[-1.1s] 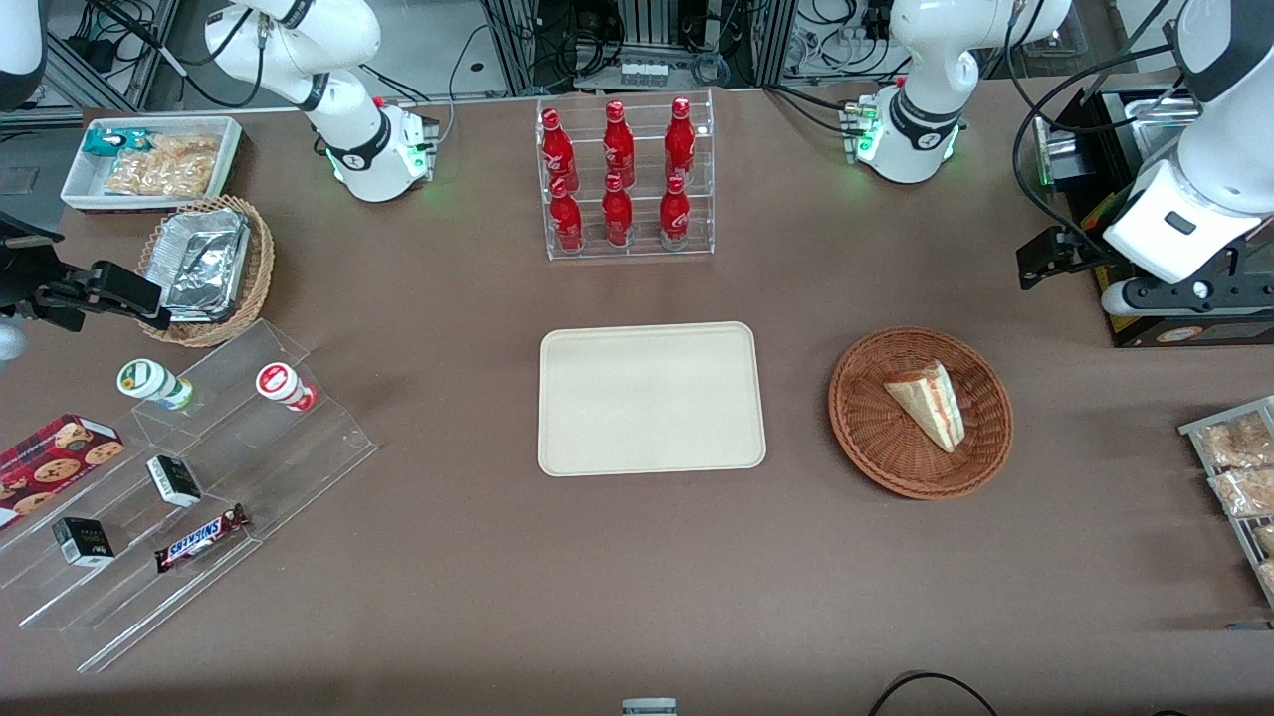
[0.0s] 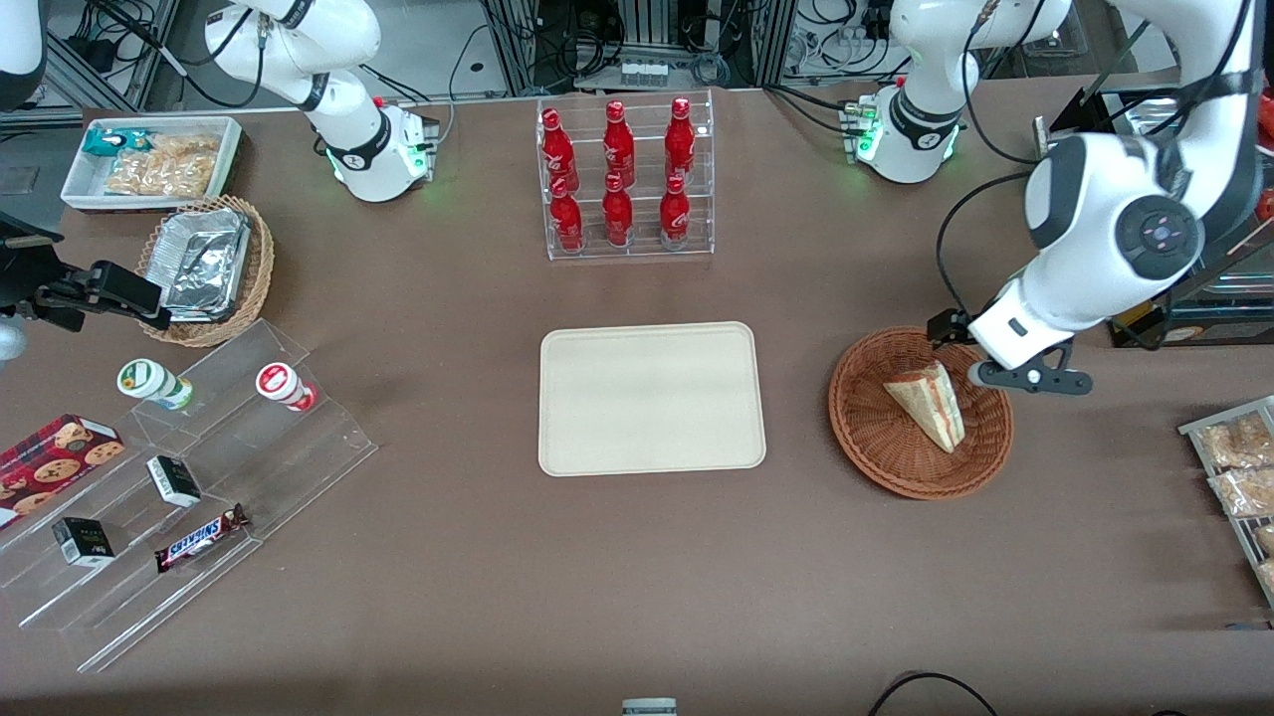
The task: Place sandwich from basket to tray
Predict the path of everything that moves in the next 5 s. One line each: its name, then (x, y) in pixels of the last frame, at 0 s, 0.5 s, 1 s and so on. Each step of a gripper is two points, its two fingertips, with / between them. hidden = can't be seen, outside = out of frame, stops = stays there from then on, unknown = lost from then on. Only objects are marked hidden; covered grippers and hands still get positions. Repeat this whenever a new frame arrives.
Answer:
triangular sandwich: (928, 404) (928, 404) (928, 404) (928, 404) (927, 404) (909, 402) (797, 393) (700, 387) (662, 395) (651, 402) (651, 402)
gripper: (938, 345)/(1001, 352) (916, 373)/(972, 368) (916, 390)/(960, 363) (909, 402)/(949, 374) (916, 399)/(932, 388) (910, 386)/(920, 381) (785, 363)/(794, 361) (685, 353)/(693, 352) (652, 373)/(660, 372) (643, 381)/(661, 380) (626, 369)/(683, 369)

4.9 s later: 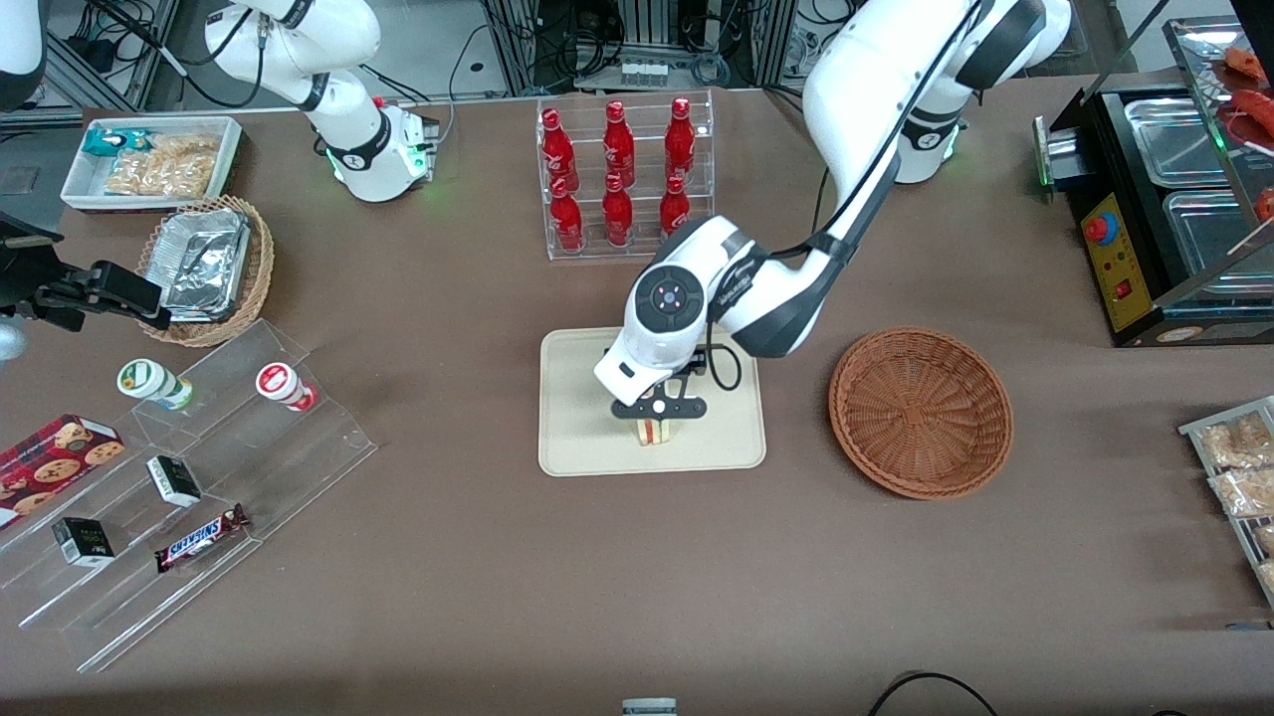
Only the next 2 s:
gripper: (625, 374)/(677, 374) (687, 363)/(749, 354) (788, 377)/(852, 366) (915, 314)/(987, 317) (1056, 283)/(1136, 286)

